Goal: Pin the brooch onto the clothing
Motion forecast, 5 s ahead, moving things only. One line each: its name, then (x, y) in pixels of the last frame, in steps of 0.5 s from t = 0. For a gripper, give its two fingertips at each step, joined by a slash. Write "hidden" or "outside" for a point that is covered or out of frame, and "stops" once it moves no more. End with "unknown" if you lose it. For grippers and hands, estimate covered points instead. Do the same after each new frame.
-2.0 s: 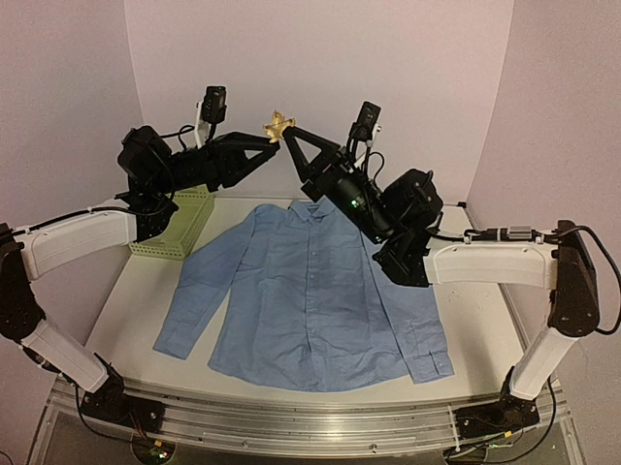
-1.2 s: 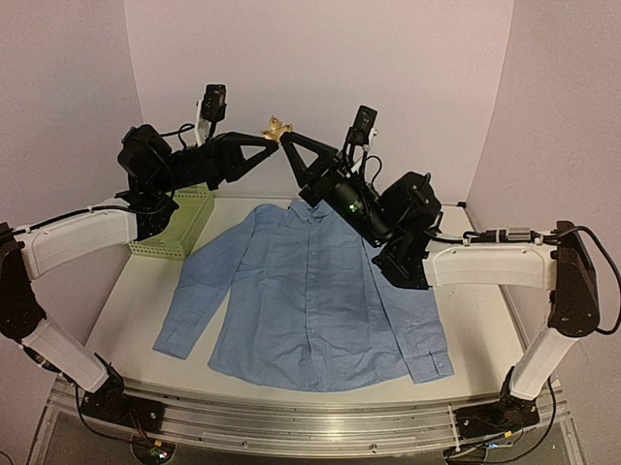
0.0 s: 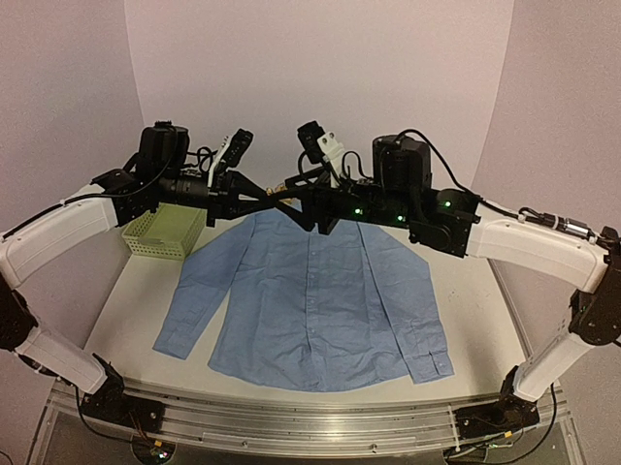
gold leaf brooch: (280, 196) (279, 197) (279, 198) (278, 198) (278, 198) (278, 197) (278, 197) (278, 199) (278, 204) (259, 228) (259, 224)
left gripper: (276, 204)/(275, 201) (275, 205)/(274, 201) (275, 206)/(274, 202) (275, 206)/(274, 202) (275, 206)/(274, 203) (275, 207)/(274, 203) (275, 207)/(274, 203) (275, 207)/(273, 203) (273, 210)/(271, 206) (253, 233)/(254, 228) (253, 228)/(255, 224)
right gripper: (269, 199)/(286, 182) (269, 202)/(286, 185) (269, 206)/(285, 188) (274, 200)/(285, 185) (277, 195)/(284, 184) (273, 202)/(284, 189) (275, 201)/(284, 190) (276, 205)/(286, 195) (285, 213)/(298, 198) (311, 185)/(316, 178) (297, 214)/(299, 209)

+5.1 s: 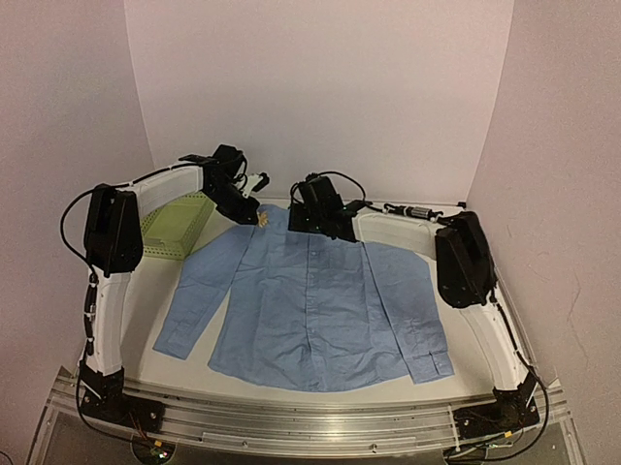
gold leaf brooch: (262, 219) (267, 220) (266, 224) (259, 230) (252, 232) (254, 235) (256, 241) (248, 232) (245, 232) (245, 239) (246, 238)
blue button-up shirt: (307, 300) (307, 300) (305, 301) (303, 302) (301, 302) (300, 303) (299, 304) (299, 304) (299, 304) (298, 306) (300, 311)
left gripper: (256, 224)/(258, 220) (262, 225)/(264, 221) (262, 230)/(264, 226) (255, 236)/(256, 232) (248, 239)/(249, 235) (250, 242)/(251, 238) (252, 248)/(254, 244) (243, 238)/(245, 234) (241, 238)/(243, 234) (242, 246)/(244, 242) (242, 244)/(244, 240)
right gripper: (289, 229)/(291, 223) (298, 243)/(301, 237) (301, 248)/(304, 242) (301, 246)/(304, 241) (301, 239)/(304, 233) (300, 238)/(303, 232) (299, 240)/(302, 234) (298, 234)/(301, 228) (290, 226)/(290, 216) (287, 256)/(288, 248) (293, 254)/(294, 248)

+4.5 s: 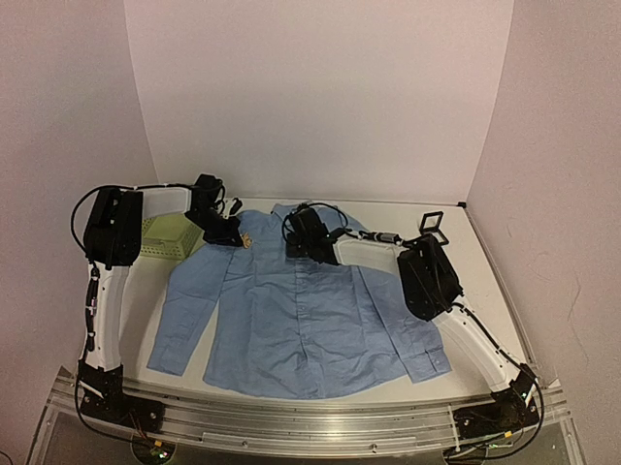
gold leaf brooch: (245, 239) (246, 238) (247, 237) (246, 237) (249, 241) (245, 239) (245, 238) (248, 241) (250, 250) stops
left gripper: (242, 246)/(244, 242) (242, 244)/(244, 240) (243, 242)/(244, 239) (242, 243)/(244, 239) (244, 247)/(246, 243) (239, 245)/(242, 241) (239, 243)/(242, 239) (243, 246)/(245, 242) (245, 255)/(248, 251) (249, 260)/(251, 256) (250, 257)/(252, 253)
right gripper: (287, 256)/(288, 248) (293, 254)/(294, 248) (298, 253)/(300, 247) (298, 252)/(300, 246) (298, 248)/(300, 242) (298, 246)/(300, 241) (298, 247)/(300, 241) (298, 247)/(300, 242) (298, 248)/(300, 243) (300, 250)/(302, 244) (303, 253)/(305, 247)

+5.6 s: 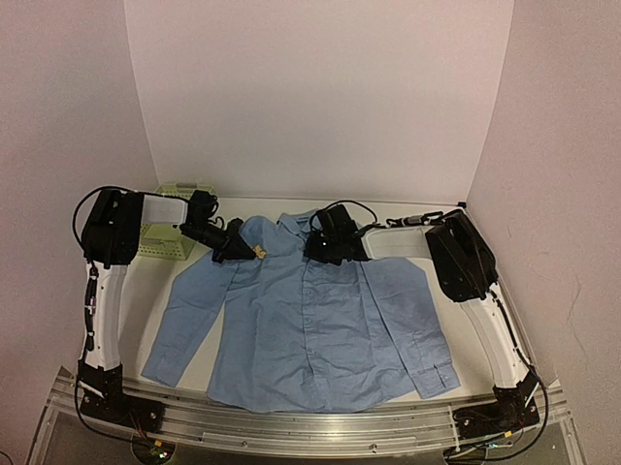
gold leaf brooch: (259, 252) (259, 251) (257, 251) (257, 253) (255, 251) (257, 253) (262, 252) (266, 252) (271, 251) stops
left gripper: (254, 258)/(256, 254) (254, 257)/(256, 253) (252, 258)/(254, 254) (252, 259)/(254, 255) (252, 258)/(254, 254) (253, 260)/(255, 256) (258, 259)/(260, 255) (263, 258)/(265, 254) (268, 258)/(269, 254) stops
right gripper: (304, 256)/(306, 250) (304, 256)/(303, 248) (289, 244)/(284, 233) (282, 256)/(280, 250) (278, 260)/(279, 257) (278, 260)/(279, 256) (279, 259)/(280, 255) (280, 259)/(281, 255) (281, 258)/(282, 254) (284, 256)/(285, 252) (288, 253)/(289, 250)

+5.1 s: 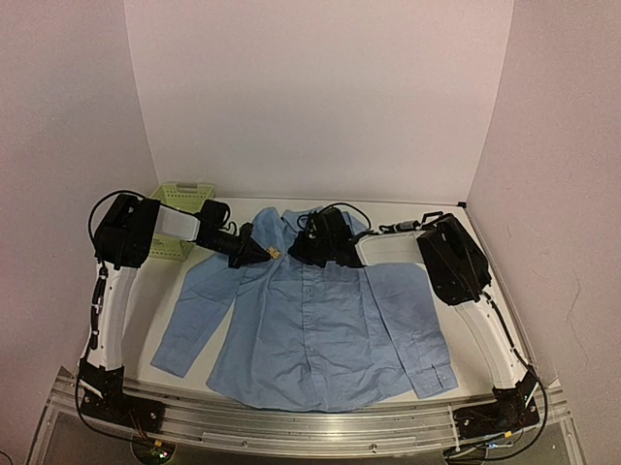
right gripper: (288, 253)/(289, 250) (289, 250)/(284, 243) (288, 248)/(278, 240) (284, 252)/(274, 242) (283, 251)/(274, 243) (284, 249)/(274, 240) (295, 236)/(286, 229) (298, 238)/(288, 231) (295, 250)/(286, 241) stops

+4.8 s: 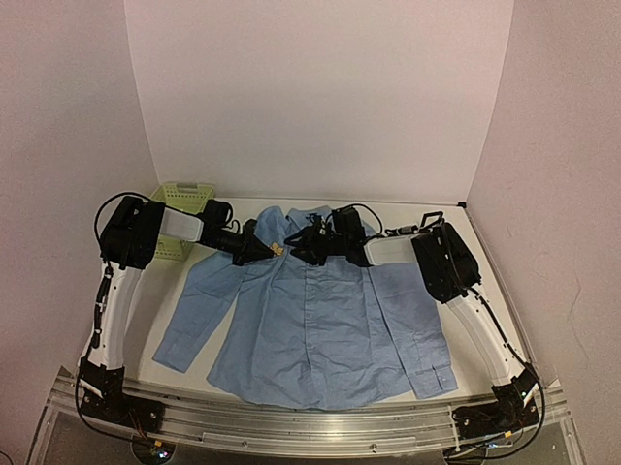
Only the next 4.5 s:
left gripper: (273, 256)/(275, 252) (275, 256)/(276, 252) (277, 256)/(278, 253) (279, 257)/(280, 253) (280, 258)/(281, 254) (281, 255)/(282, 251) (283, 254)/(284, 250) (283, 254)/(284, 250) (287, 253)/(287, 249) (288, 252)/(288, 248)

